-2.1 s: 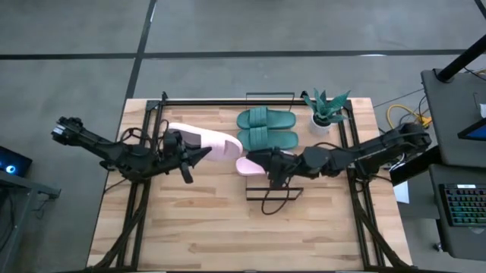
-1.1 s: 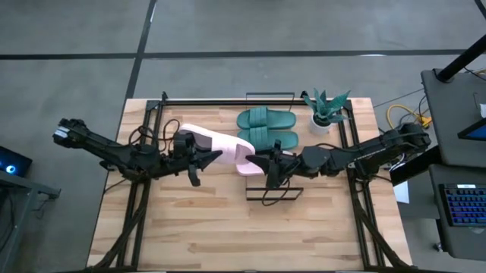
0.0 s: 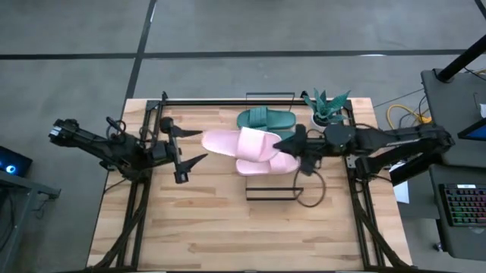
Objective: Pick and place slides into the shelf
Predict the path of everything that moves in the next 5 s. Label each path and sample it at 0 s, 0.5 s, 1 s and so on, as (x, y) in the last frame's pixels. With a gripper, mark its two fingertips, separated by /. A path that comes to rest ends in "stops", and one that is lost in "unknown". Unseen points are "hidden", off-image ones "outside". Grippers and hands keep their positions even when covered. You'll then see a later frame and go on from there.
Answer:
pink slide sandal: (242, 144) (264, 152) (267, 161) (270, 171) (273, 180) stops
robot's left gripper: (202, 132)/(208, 152) (203, 130)/(210, 150) (203, 128)/(210, 147) (204, 128)/(212, 146) (204, 128)/(212, 147) (210, 132)/(217, 151) (210, 132)/(217, 150) (210, 132)/(217, 151) (211, 134)/(218, 152) (213, 135)/(219, 153) (215, 138)/(222, 156)
robot's right gripper: (273, 147)/(273, 147) (291, 152)/(291, 152) (297, 166)/(297, 166) (299, 174)/(298, 173) (300, 179)/(300, 178) (301, 182)/(301, 181) (304, 182)/(301, 176) (303, 185)/(299, 175) (304, 185)/(301, 175) (304, 189)/(301, 179) (306, 189)/(303, 180)

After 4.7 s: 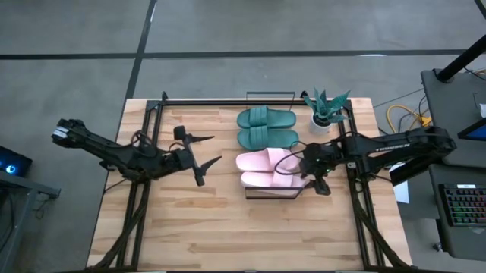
robot's left gripper: (215, 137)/(221, 155) (215, 138)/(222, 155) (216, 138)/(222, 155) (217, 136)/(223, 153) (217, 134)/(224, 151) (217, 135)/(223, 152) (215, 163)/(215, 171) (205, 150)/(205, 150) (198, 163)/(198, 163) (191, 160)/(191, 160) (191, 159)/(191, 159)
robot's right gripper: (304, 188)/(302, 179) (308, 186)/(305, 176) (300, 184)/(297, 174) (302, 187)/(300, 183) (303, 187)/(302, 184) (303, 168)/(302, 163) (308, 138)/(309, 135) (305, 141)/(306, 138) (305, 141)/(306, 138) (307, 142)/(308, 140) (305, 161)/(305, 160)

